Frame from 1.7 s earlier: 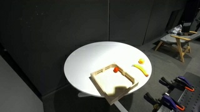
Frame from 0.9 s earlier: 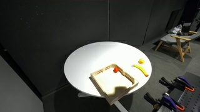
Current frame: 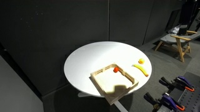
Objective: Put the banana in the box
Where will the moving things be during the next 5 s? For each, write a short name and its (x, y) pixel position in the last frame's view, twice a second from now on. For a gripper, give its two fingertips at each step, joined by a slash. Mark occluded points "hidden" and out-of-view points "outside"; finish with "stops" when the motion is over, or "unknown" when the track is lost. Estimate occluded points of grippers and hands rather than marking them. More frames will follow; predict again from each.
gripper: (187, 28)/(183, 34) (178, 29)/(173, 34) (175, 28)/(166, 33) (172, 28)/(161, 33) (168, 28)/(157, 30) (165, 26)/(154, 28) (165, 26)/(154, 28) (165, 27)/(154, 29) (163, 28)/(152, 29) (160, 31)/(150, 32) (159, 36)/(149, 37)

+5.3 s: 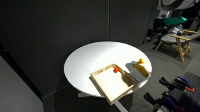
gripper: (159, 41)/(149, 43) (158, 44)/(149, 46) (158, 44)/(149, 46) (158, 45)/(149, 47) (156, 47)/(147, 49) (154, 50)/(146, 52) (153, 53)/(145, 55) (153, 57)/(145, 59) (153, 58)/(145, 60) (153, 60)/(145, 61) (152, 61)/(144, 63)

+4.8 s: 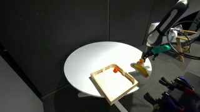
yellow banana: (141, 69) (141, 69) (141, 69) (141, 69) (141, 69) (141, 69) (142, 69) (143, 68) (143, 67) (144, 65) (145, 62)
gripper: (153, 60)/(144, 62) (151, 61)/(142, 63) (150, 62)/(142, 64) (149, 63)/(141, 65) (149, 64)/(141, 66) (149, 65)/(141, 67) (149, 65)/(141, 67) (147, 67)/(143, 68) (146, 66)/(143, 66) (146, 63)/(143, 64) (147, 61)/(143, 62)

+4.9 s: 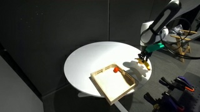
yellow banana: (144, 63) (145, 61) (146, 59) (146, 59) (143, 60) (140, 61) (138, 62) (137, 62) (138, 62) (137, 63) (135, 64)
gripper: (146, 61)/(143, 62) (148, 59)/(145, 60) (148, 57)/(145, 58) (147, 57)/(144, 59) (145, 60)/(142, 61) (142, 60)/(139, 62) (139, 60)/(136, 61) (139, 59)/(136, 61) (139, 59)/(136, 61) (139, 60)/(136, 62) (137, 61)/(134, 63)

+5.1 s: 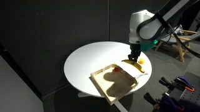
yellow banana: (135, 65) (131, 65) (128, 66) (125, 68) (122, 71) (110, 87) (109, 87) stops
gripper: (136, 62)/(133, 64) (133, 63)/(130, 65) (130, 63)/(127, 65) (127, 65)/(124, 67) (126, 65)/(123, 68) (128, 63)/(121, 68) (129, 62)/(121, 66) (131, 58)/(123, 63) (134, 55)/(126, 59) (137, 51)/(127, 55) (139, 47)/(130, 50)

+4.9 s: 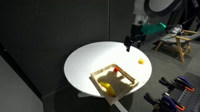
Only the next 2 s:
gripper: (138, 48)/(129, 51) (144, 45)/(134, 48) (149, 43)/(139, 46) (151, 41)/(141, 45) (151, 41)/(142, 45)

